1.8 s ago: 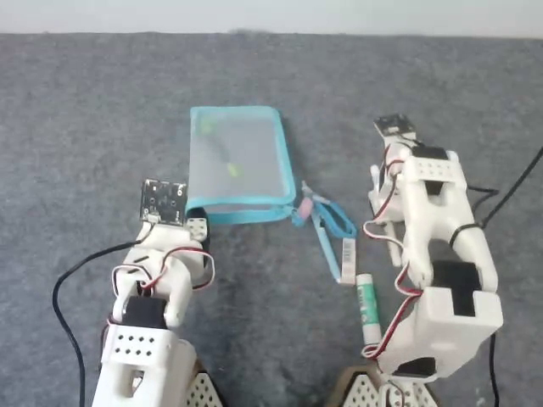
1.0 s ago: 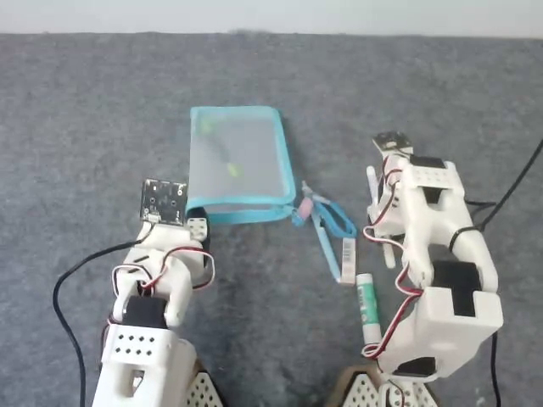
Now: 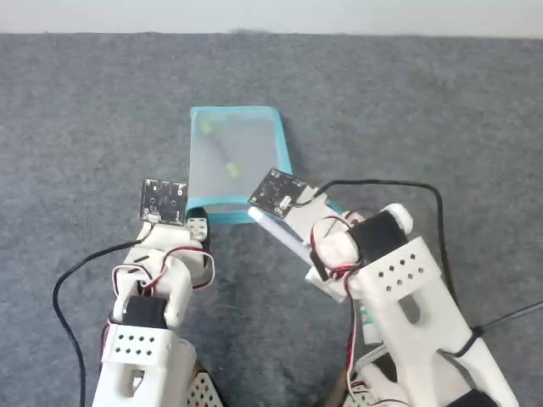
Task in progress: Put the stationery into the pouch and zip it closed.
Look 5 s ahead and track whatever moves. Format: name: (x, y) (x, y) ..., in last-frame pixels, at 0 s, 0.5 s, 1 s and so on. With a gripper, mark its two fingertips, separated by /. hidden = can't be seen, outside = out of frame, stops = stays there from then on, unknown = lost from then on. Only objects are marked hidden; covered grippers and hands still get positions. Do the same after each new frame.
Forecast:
blue mesh zip pouch: (239, 165) (239, 165) (227, 159) stops
lavender and cream pen: (304, 253) (295, 244) (275, 205) (276, 241) (286, 292) (284, 287) (293, 277) (302, 267) (310, 261) (314, 269) (311, 278)
green-tipped pen: (220, 149) (220, 149) (207, 147) (213, 143) stops
right gripper: (302, 257)/(310, 249) (292, 247)/(300, 240) (268, 203)/(277, 197) (261, 189)/(276, 182) (280, 227)/(294, 218) (299, 287)/(305, 272) (301, 279)/(308, 266) (304, 271)/(311, 261) (309, 265)/(317, 256) (323, 265)/(335, 255) (313, 276)/(327, 266)

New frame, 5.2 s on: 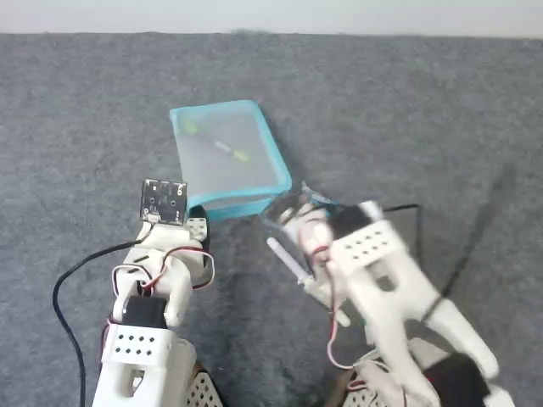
lavender and cream pen: (308, 282) (308, 282) (308, 284) (310, 281) (316, 256) (291, 244) (263, 204) (224, 169) (201, 148) stops
right gripper: (303, 283)/(317, 273) (296, 282)/(310, 273) (292, 287)/(306, 275) (300, 276)/(309, 270) (309, 256)/(318, 250) (286, 246)/(294, 239) (263, 206)/(272, 200) (257, 183)/(270, 176) (283, 194)/(299, 187) (335, 251)/(354, 245) (352, 281)/(372, 275)

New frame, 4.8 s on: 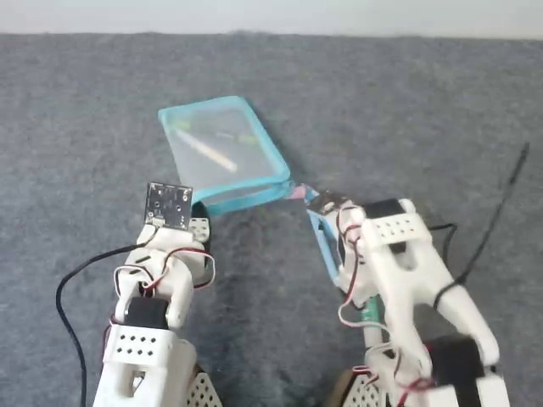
blue mesh zip pouch: (224, 155) (224, 155) (224, 155) (224, 155) (224, 155) (224, 155) (228, 156) (233, 157) (242, 160) (239, 159) (232, 159)
lavender and cream pen: (201, 148) (201, 148) (201, 148) (201, 148) (201, 148) (201, 148) (210, 149) (218, 150) (227, 152) (224, 150) (227, 142)
green and white glue stick: (369, 311) (376, 307) (389, 229) (386, 215) (362, 214) (337, 213) (283, 215) (270, 215) hidden hidden (208, 150)
green-tipped pen: (215, 133) (215, 133) (215, 133) (215, 133) (215, 133) (215, 133) (221, 133) (227, 134) (234, 136) (228, 135) (227, 134)
left gripper: (192, 205)/(199, 203) (190, 205)/(198, 203) (190, 205)/(198, 203) (190, 205)/(198, 203) (190, 205)/(198, 203) (190, 205)/(198, 203) (195, 205)/(203, 203) (203, 207)/(210, 206) (220, 210)/(226, 211) (221, 212)/(228, 213) (186, 206)/(195, 205)
right gripper: (347, 281)/(368, 274) (361, 281)/(378, 276) (379, 209)/(396, 207) (376, 196)/(394, 193) (354, 205)/(371, 201) (330, 215)/(346, 208) (279, 224)/(292, 213) (261, 211)/(274, 200) (254, 185)/(268, 176) (256, 170)/(272, 163) (281, 172)/(298, 166)

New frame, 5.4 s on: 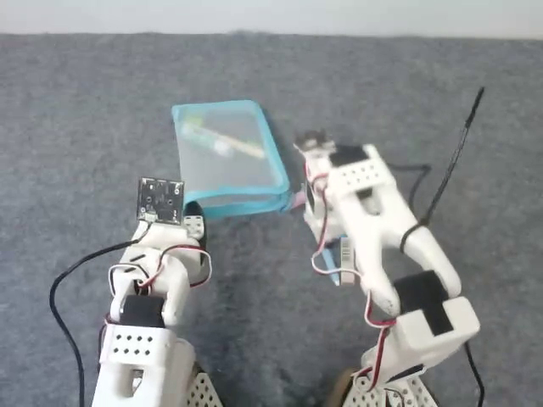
blue mesh zip pouch: (230, 159) (230, 159) (231, 159) (232, 159) (233, 159) (233, 159) (233, 159) (233, 159) (238, 159) (256, 164) (262, 166)
lavender and cream pen: (225, 140) (226, 140) (226, 140) (229, 140) (230, 141) (230, 141) (230, 141) (230, 141) (232, 141) (253, 146) (260, 147)
green and white glue stick: (207, 141) (209, 141) (209, 141) (210, 141) (211, 141) (211, 141) (211, 141) (211, 141) (214, 141) (234, 145) (241, 146)
pink eraser with barcode: (347, 260) (347, 260) (360, 252) (374, 247) (383, 251) (382, 253) (378, 252) (372, 254) (346, 222) hidden hidden
green-tipped pen: (225, 133) (225, 133) (225, 133) (227, 133) (228, 133) (228, 133) (228, 133) (228, 133) (231, 133) (251, 137) (258, 138)
left gripper: (185, 204)/(193, 203) (185, 204)/(193, 203) (185, 204)/(193, 203) (185, 205)/(193, 203) (186, 205)/(193, 203) (186, 205)/(193, 203) (186, 205)/(193, 203) (186, 205)/(193, 203) (196, 205)/(204, 204) (218, 213)/(225, 214) (228, 216)/(235, 218)
right gripper: (314, 226)/(333, 220) (332, 251)/(352, 245) (350, 247)/(367, 243) (365, 242)/(382, 239) (371, 242)/(389, 239) (372, 246)/(391, 243) (363, 249)/(385, 244) (363, 249)/(378, 246) (339, 231)/(353, 226) (293, 228)/(306, 221) (266, 219)/(279, 211)

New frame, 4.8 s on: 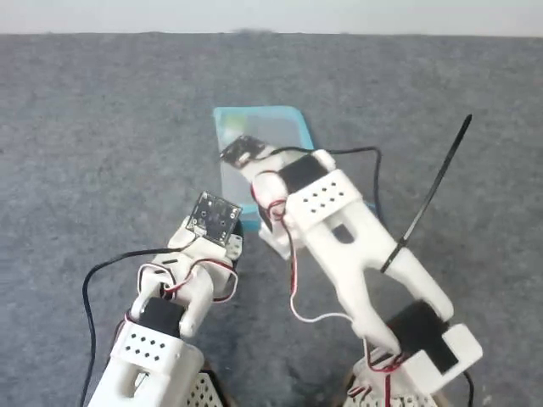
blue mesh zip pouch: (266, 167) (256, 164) (245, 161) (237, 159) stops
lavender and cream pen: (265, 148) (253, 146) (241, 144) (232, 142) stops
green and white glue stick: (246, 148) (235, 145) (223, 142) (214, 140) stops
light blue pen: hidden hidden hidden (327, 232) (327, 232) (326, 233) (325, 234) (319, 238) (313, 241) (308, 241) (302, 227)
green-tipped pen: (263, 139) (251, 137) (239, 135) (229, 134) stops
left gripper: (232, 218)/(238, 220) (222, 214)/(229, 215) (212, 209)/(220, 210) (204, 206)/(212, 206) (203, 207)/(210, 207) stops
right gripper: (266, 226)/(277, 218) (266, 208)/(280, 200) (267, 190)/(283, 183) (272, 180)/(288, 174) (290, 205)/(305, 199) (308, 230)/(322, 224) (321, 249)/(334, 244) (316, 249)/(327, 243) (310, 249)/(319, 242) (304, 246)/(312, 238) (299, 231)/(307, 224)

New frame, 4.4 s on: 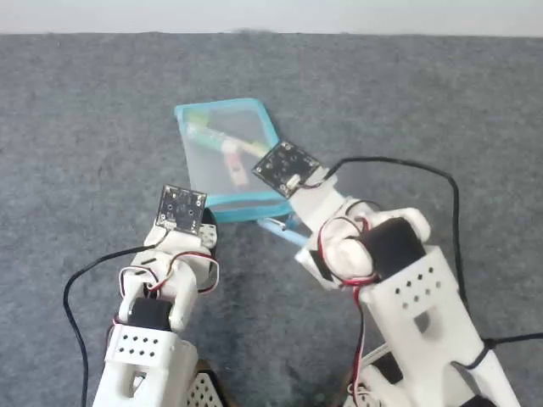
light blue pen: (309, 244) (303, 230) (297, 215) (310, 209) (402, 237) (400, 244) hidden hidden (399, 244) (398, 244) (390, 245)
left gripper: (200, 209)/(207, 209) (200, 208)/(207, 208) (200, 207)/(207, 207) (200, 207)/(207, 207) (200, 207)/(207, 207) (200, 207)/(207, 207) (200, 207)/(207, 207) (195, 208)/(202, 208) (187, 209)/(195, 209) stops
right gripper: (305, 248)/(313, 241) (300, 234)/(308, 227) (295, 220)/(302, 212) (309, 215)/(317, 207) (401, 245)/(411, 240) (405, 259)/(419, 260) (385, 265)/(405, 254) (389, 265)/(409, 256) (396, 261)/(413, 256) (400, 260)/(412, 257) (395, 262)/(404, 257)

